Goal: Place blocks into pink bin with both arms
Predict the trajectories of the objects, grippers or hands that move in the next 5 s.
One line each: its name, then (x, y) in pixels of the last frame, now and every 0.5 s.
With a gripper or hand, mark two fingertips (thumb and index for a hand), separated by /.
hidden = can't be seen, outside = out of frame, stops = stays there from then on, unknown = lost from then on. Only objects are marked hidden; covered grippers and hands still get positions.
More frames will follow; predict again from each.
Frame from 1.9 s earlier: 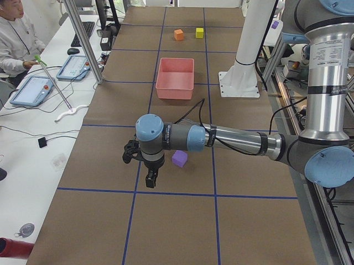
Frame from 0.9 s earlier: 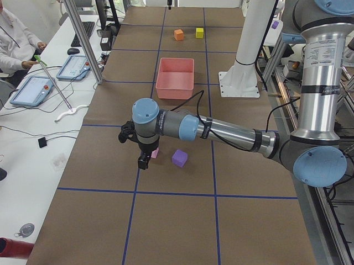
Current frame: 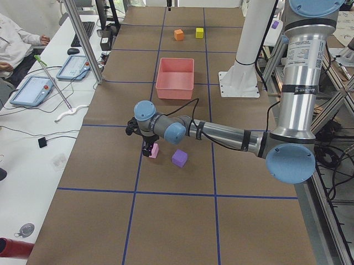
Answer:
pink block: (152, 150) (152, 150) (152, 150) (152, 149) (151, 129) (161, 104) (171, 80) (177, 81) (181, 85) hidden hidden
human hand on the left: (9, 65)/(13, 68) (9, 71)/(13, 74) (9, 76)/(12, 80) (9, 82)/(12, 86) stops
human hand on the right: (46, 38)/(50, 41) (31, 29)/(34, 29) (16, 20)/(17, 18) (1, 12)/(2, 7) (1, 14)/(1, 10) stops
robot's left gripper: (150, 154)/(157, 140) (145, 156)/(150, 141) (148, 155)/(153, 142) (152, 154)/(156, 143) (152, 135)/(155, 127) (154, 99)/(156, 91) (172, 81)/(172, 73) (177, 77)/(178, 68) (163, 99)/(169, 89) (147, 132)/(156, 120) (145, 137)/(155, 125)
robot's right gripper: (170, 11)/(168, 7) (170, 11)/(168, 7) (170, 11)/(168, 7) (170, 12)/(168, 7) (170, 12)/(169, 8) (169, 13)/(168, 9) (169, 17)/(168, 13) (169, 22)/(167, 17) (173, 26)/(170, 22) (176, 31)/(174, 26) (180, 35)/(177, 30)

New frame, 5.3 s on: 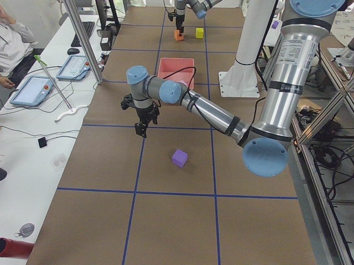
orange block: (179, 35) (175, 37) (171, 37) (171, 42) (175, 54) (176, 60) (176, 67) (176, 70) (176, 70) hidden hidden
purple block: (180, 158) (180, 158) (180, 158) (180, 158) (180, 158) (180, 158) (180, 158) (180, 158) (180, 158) (179, 141) (179, 115)
human hand on the right: (1, 14)/(1, 10) (1, 13)/(1, 7) (2, 10)/(3, 4) (4, 7)/(4, 1) (4, 8)/(3, 2) (5, 7)/(4, 1) (6, 7)/(5, 1) (6, 7)/(5, 1) (4, 7)/(3, 1) (3, 8)/(2, 2) (2, 11)/(2, 5)
robot's left gripper: (145, 137)/(155, 125) (146, 138)/(156, 126) (149, 151)/(159, 138) (149, 159)/(160, 147) (150, 160)/(160, 147) (153, 163)/(163, 150) (164, 161)/(172, 147) (173, 162)/(182, 150) (175, 163)/(184, 151) (176, 163)/(183, 154) (176, 141)/(181, 133)
robot's right gripper: (180, 37)/(178, 32) (175, 39)/(174, 35) (169, 36)/(169, 32) (171, 45)/(172, 41) (175, 57)/(176, 53) (175, 56)/(176, 49) (169, 47)/(169, 40) (168, 40)/(167, 33) (169, 37)/(167, 31) (169, 36)/(167, 29) (170, 29)/(167, 23)

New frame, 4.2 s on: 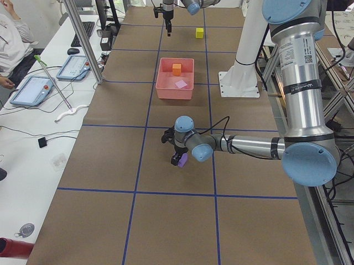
purple block: (180, 158) (179, 131) (179, 105) (178, 79) (182, 78) (185, 77) stops
human hand on the right: (4, 7)/(2, 1) (3, 9)/(2, 4) (2, 12)/(1, 6) (1, 14)/(1, 9) (1, 13)/(2, 8) (1, 12)/(2, 6) (1, 12)/(2, 6) (1, 15)/(1, 9) (1, 16)/(1, 11) stops
robot's left gripper: (176, 164)/(185, 152) (176, 158)/(182, 151) (173, 124)/(177, 116) (176, 85)/(179, 78) (180, 70)/(181, 64) (178, 69)/(178, 59) (167, 90)/(171, 80) (153, 114)/(162, 104) (152, 118)/(161, 109) stops
robot's right gripper: (169, 37)/(167, 30) (169, 34)/(167, 28) (172, 28)/(169, 21) (179, 27)/(175, 21) (182, 26)/(179, 21) (184, 26)/(181, 21) (187, 27)/(185, 22) (193, 29)/(192, 24) (196, 32)/(196, 27) (198, 34)/(198, 29) (199, 37)/(199, 32)

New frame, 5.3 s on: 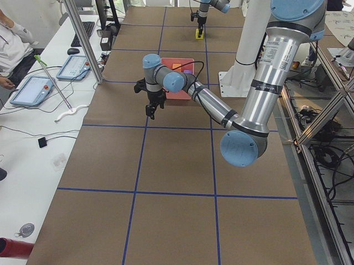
yellow block: (200, 34) (188, 36) (177, 39) (173, 45) (171, 51) (169, 62) (168, 72) stops
robot's left gripper: (153, 119)/(162, 109) (153, 119)/(162, 109) (152, 121)/(161, 111) (141, 137)/(152, 126) (131, 158)/(144, 146) (133, 171)/(145, 157) (133, 179)/(145, 164) (139, 192)/(149, 173) (145, 197)/(152, 176) (146, 197)/(152, 176) (148, 194)/(154, 173)
robot's right gripper: (199, 38)/(199, 34) (192, 41)/(192, 38) (176, 43)/(177, 40) (171, 45)/(172, 41) (169, 57)/(171, 52) (168, 63)/(171, 57) (166, 60)/(169, 53) (157, 42)/(158, 36) (155, 24)/(154, 18) (161, 12)/(159, 7) (172, 3)/outside

